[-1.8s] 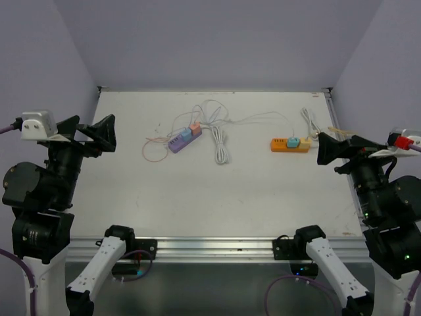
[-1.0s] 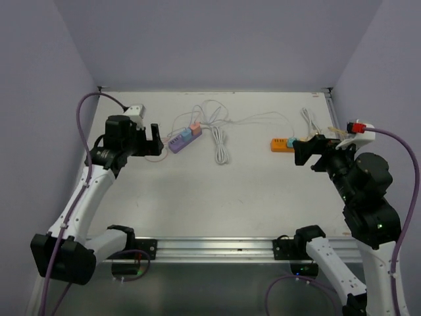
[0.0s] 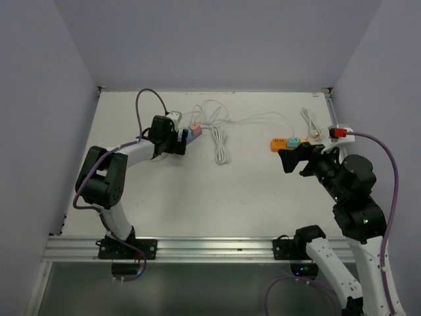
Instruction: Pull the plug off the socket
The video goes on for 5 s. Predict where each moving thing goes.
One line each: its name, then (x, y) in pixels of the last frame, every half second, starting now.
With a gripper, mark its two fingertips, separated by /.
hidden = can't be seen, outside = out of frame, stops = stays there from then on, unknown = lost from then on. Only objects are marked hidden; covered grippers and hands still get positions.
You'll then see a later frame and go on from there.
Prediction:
purple power strip: (185, 140) (186, 141) (191, 142) (208, 158) (223, 174) (226, 178) (227, 177) (231, 175) (235, 174) stops
pink plug: (195, 128) (197, 128) (200, 129) (218, 144) (234, 163) (237, 167) (239, 166) (242, 165) (246, 164) (247, 163) hidden
blue plug: (186, 134) (188, 135) (192, 136) (210, 151) (225, 168) (228, 172) (229, 171) (232, 170) (236, 168) stops
robot's left gripper: (166, 145)/(185, 149) (173, 144)/(185, 148) (177, 146)/(189, 150) (194, 161)/(204, 166) (208, 178)/(219, 186) (206, 180)/(216, 192) (210, 179)/(217, 190) (216, 177)/(222, 186) (221, 175)/(226, 184) stops
robot's right gripper: (280, 149)/(304, 147) (279, 149)/(303, 147) (279, 150)/(302, 148) (274, 157)/(297, 156) (270, 163)/(292, 163) (268, 165)/(289, 164) (265, 166)/(286, 165) (260, 174)/(279, 173) (253, 173)/(272, 170) (244, 170)/(259, 166) (236, 170)/(248, 166)

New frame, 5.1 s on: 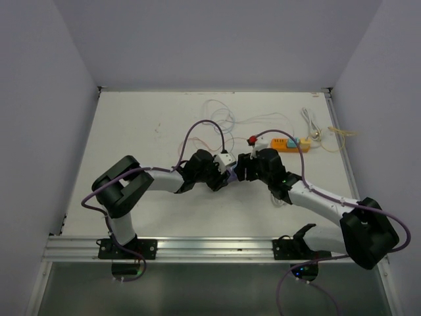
robot's right gripper: (235, 169)/(247, 165) (234, 167)/(246, 163) (237, 163)/(249, 159) (246, 163)/(257, 160) (242, 158)/(254, 155) (243, 158)/(255, 156) (245, 158)/(255, 156) (245, 152)/(255, 149) (242, 137)/(252, 136) (237, 138)/(246, 137) (233, 134)/(252, 133)

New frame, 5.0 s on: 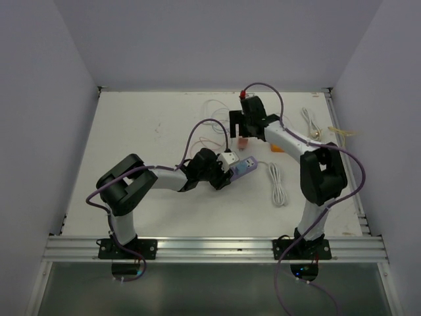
pink plug: (243, 143) (251, 152) (251, 152) (251, 152) hidden hidden hidden hidden (251, 153) stops
blue plug: (241, 166) (241, 166) (241, 166) (241, 166) (241, 166) hidden hidden hidden (241, 152) stops
robot's right gripper: (233, 133)/(252, 132) (245, 143)/(265, 141) (242, 169)/(260, 164) (236, 170)/(252, 164) (234, 166)/(247, 161) (234, 166)/(243, 162) (234, 164)/(242, 160) (239, 158)/(248, 155) (236, 142)/(245, 141) (235, 148)/(245, 147) (237, 138)/(259, 138)

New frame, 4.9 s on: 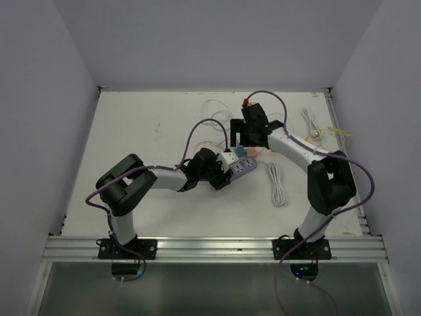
purple power strip: (239, 171) (236, 169) (206, 144) (188, 133) (175, 134) stops
pink plug: (251, 152) (251, 151) (228, 123) (206, 109) (193, 105) stops
blue plug: (239, 151) (238, 148) (216, 124) (195, 111) (182, 108) stops
robot's left gripper: (224, 174)/(230, 183) (220, 173)/(226, 180) (193, 153)/(202, 155) (180, 145)/(190, 145) (169, 143)/(179, 142) (151, 133)/(172, 133) (150, 150)/(170, 155) (151, 149)/(172, 155) (153, 149)/(173, 155) (157, 149)/(176, 156) (158, 150)/(177, 157)
robot's right gripper: (233, 144)/(253, 143) (265, 140)/(291, 142) (290, 155)/(318, 160) (294, 160)/(322, 166) (293, 162)/(320, 168) (287, 163)/(313, 168) (291, 150)/(311, 156) (289, 134)/(303, 140) (282, 132)/(296, 135) (283, 135)/(294, 138) (284, 135)/(295, 140)

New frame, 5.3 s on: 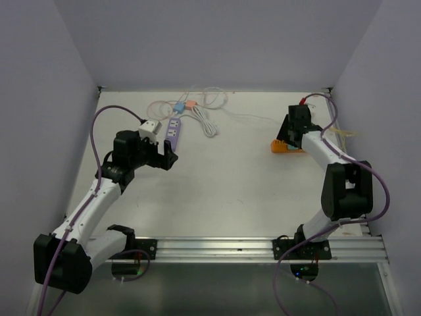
orange power strip: (290, 146) (290, 147) (290, 147) (289, 148) (288, 151) (270, 162) (249, 174) (239, 180) stops
teal plug: (293, 145) (293, 144) (293, 144) (292, 144) (291, 148) (273, 159) (252, 170) (243, 176) stops
yellow plug: hidden (305, 144) (305, 144) hidden hidden hidden hidden hidden hidden (250, 169) (251, 169)
robot's left gripper: (158, 150)/(177, 157) (157, 149)/(177, 156) (158, 148)/(177, 156) (158, 148)/(177, 155) (159, 147)/(178, 155) (159, 147)/(178, 155) (159, 147)/(178, 155) (159, 148)/(178, 155) (167, 151)/(185, 161) (187, 161)/(205, 174) (210, 179)/(226, 193)
robot's right gripper: (283, 138)/(297, 143) (298, 127)/(313, 135) (300, 132)/(312, 143) (298, 137)/(309, 150) (297, 144)/(302, 150) (277, 152)/(284, 158) (254, 165)/(262, 171) (237, 173)/(251, 181) (245, 162)/(265, 175) (258, 147)/(279, 159) (263, 150)/(287, 156)

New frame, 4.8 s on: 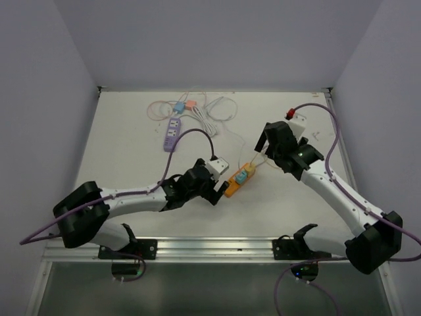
orange power strip: (239, 181) (241, 180) (241, 181) (242, 182) (243, 183) (243, 184) (244, 184) (245, 185) stops
robot's left gripper: (206, 176)/(223, 191) (216, 182)/(232, 197) (225, 185)/(239, 198) (229, 187)/(238, 195) (229, 187)/(238, 195) (229, 187)/(238, 195) (229, 187)/(238, 195) (230, 188)/(238, 196) (231, 189)/(239, 197) (233, 189)/(241, 197) (234, 188)/(242, 196)
robot's right gripper: (263, 144)/(286, 153) (262, 154)/(285, 159) (260, 160)/(283, 163) (254, 167)/(275, 167) (247, 174)/(263, 174) (240, 178)/(255, 177) (237, 177)/(252, 175) (240, 178)/(251, 177) (242, 180)/(252, 178) stops

